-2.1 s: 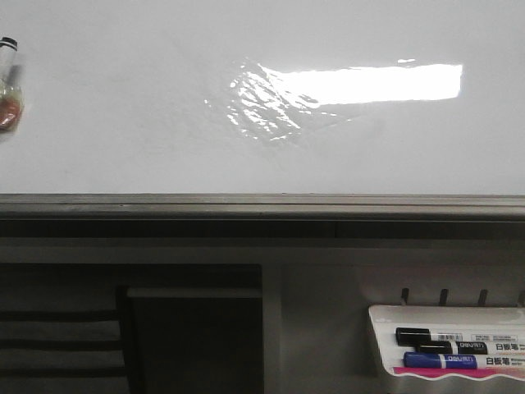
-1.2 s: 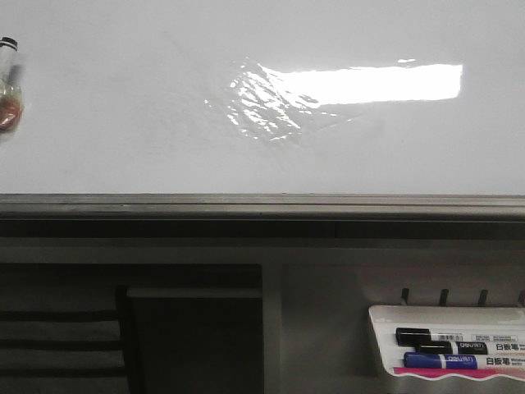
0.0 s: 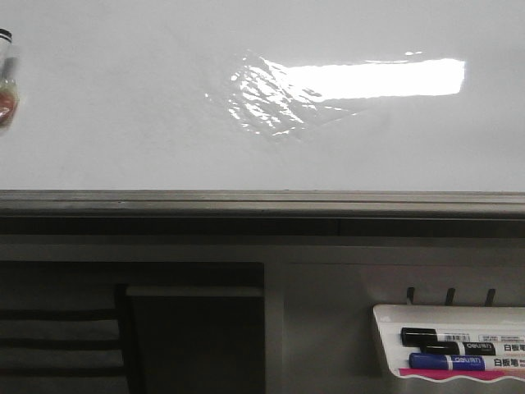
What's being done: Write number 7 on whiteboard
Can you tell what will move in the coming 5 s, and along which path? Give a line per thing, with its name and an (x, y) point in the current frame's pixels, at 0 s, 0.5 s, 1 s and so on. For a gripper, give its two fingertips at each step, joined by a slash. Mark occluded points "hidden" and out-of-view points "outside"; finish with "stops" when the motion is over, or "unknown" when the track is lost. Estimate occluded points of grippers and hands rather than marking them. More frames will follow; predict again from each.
whiteboard marker with taped red magnet: (2, 95) (2, 95) (2, 95) (2, 95) (2, 95) (2, 95) (2, 95) (2, 85) (1, 33) (51, 11) (160, 48)
left gripper: outside outside outside outside outside outside (7, 125)/(0, 121) (4, 113)/(0, 111) outside outside (132, 119)/(119, 68)

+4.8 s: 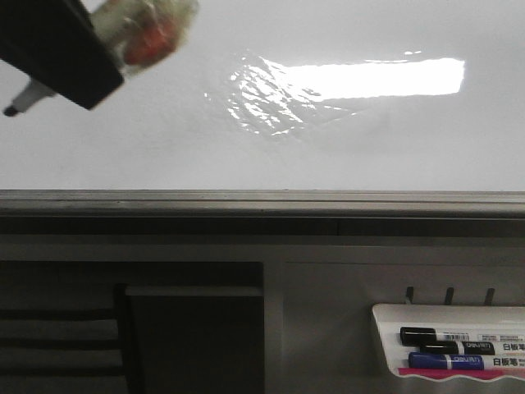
whiteboard marker with taped red magnet: (127, 25) (210, 84) (209, 81) (208, 79) (209, 79) (268, 70) (442, 38) (447, 31) (370, 63) (354, 77) (335, 121)
left gripper: (107, 94)/(92, 45) (170, 158)/(161, 103) (169, 156)/(160, 101) (168, 155)/(159, 100) (168, 155)/(159, 99) (169, 146)/(174, 97) outside outside outside outside outside
right gripper: outside outside (230, 97)/(267, 66) (227, 91)/(262, 63) (226, 87)/(258, 62) (285, 76)/(314, 54) (461, 33)/(481, 21) (468, 20)/(486, 13) (379, 56)/(402, 53) (359, 69)/(384, 72) (339, 113)/(366, 115)

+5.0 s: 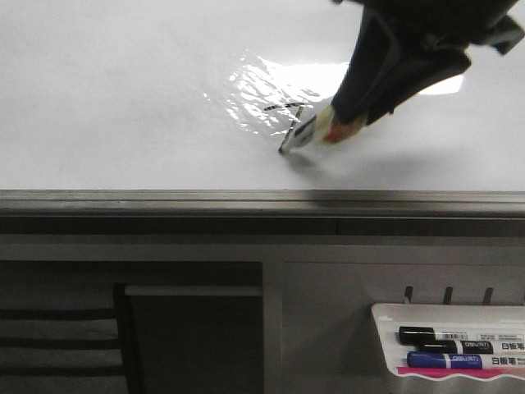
whiteboard marker with taped red magnet: (335, 121) (305, 82) (291, 79) (278, 76) (275, 74) (180, 28) (104, 43) (39, 76) (0, 95) stops
left gripper: outside outside outside (244, 146)/(236, 97) (244, 147)/(239, 98) (160, 90)/(152, 49) outside outside outside outside outside
right gripper: (339, 113)/(366, 115) (315, 80)/(340, 69) (308, 80)/(334, 61) (300, 79)/(328, 54) (300, 77)/(326, 51) outside outside outside outside outside outside

